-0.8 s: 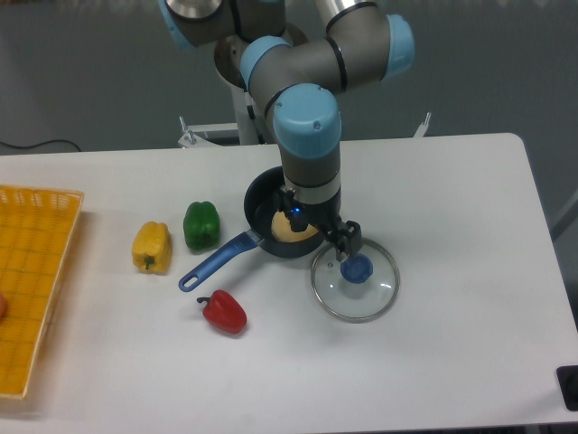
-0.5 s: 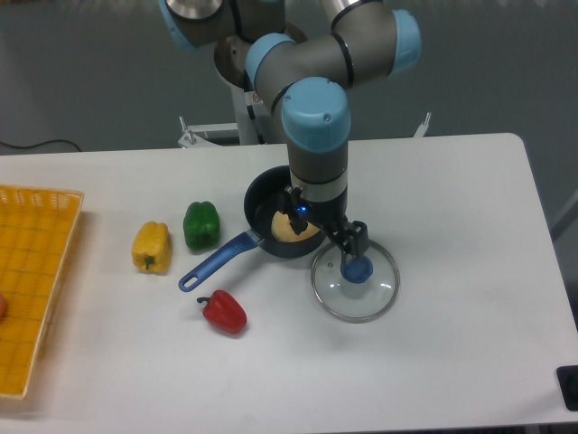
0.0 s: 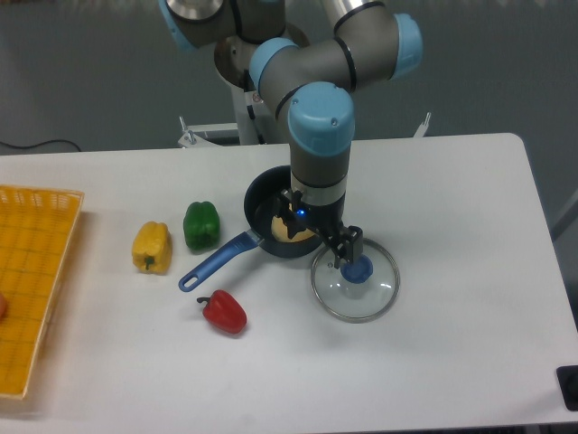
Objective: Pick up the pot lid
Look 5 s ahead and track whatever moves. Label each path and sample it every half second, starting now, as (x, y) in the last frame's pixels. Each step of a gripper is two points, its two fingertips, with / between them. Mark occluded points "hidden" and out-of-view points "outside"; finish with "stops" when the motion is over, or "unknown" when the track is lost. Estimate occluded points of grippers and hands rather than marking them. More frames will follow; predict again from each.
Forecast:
gripper: (336, 263)/(294, 236) (343, 264)/(301, 238) (368, 269)/(327, 243) (398, 276)/(359, 246) (395, 284)/(357, 253) (389, 288)/(352, 258) (388, 288)/(350, 258) (383, 286)/(345, 258) (388, 290)/(349, 261) (382, 289)/(345, 260) (376, 288)/(339, 259)

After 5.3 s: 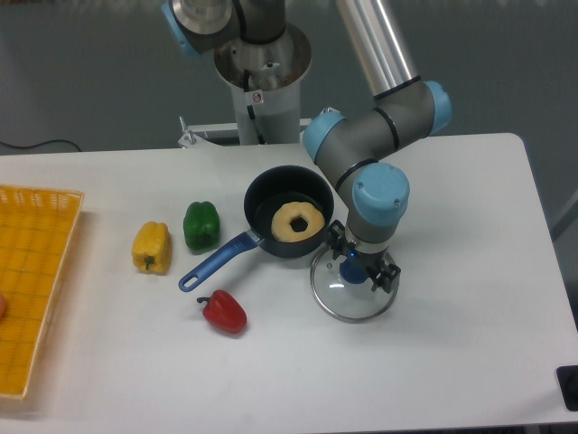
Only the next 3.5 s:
glass pot lid with blue knob: (354, 280) (354, 280) (353, 280) (356, 279) (366, 276) (372, 268) (370, 265) (369, 263)
gripper: (375, 287)/(338, 258) (373, 285)/(338, 257) (367, 282)/(343, 263) (364, 279)/(345, 263) (379, 277)/(359, 260) (385, 265)/(363, 247) (380, 263)/(359, 245) (380, 261)/(359, 243)

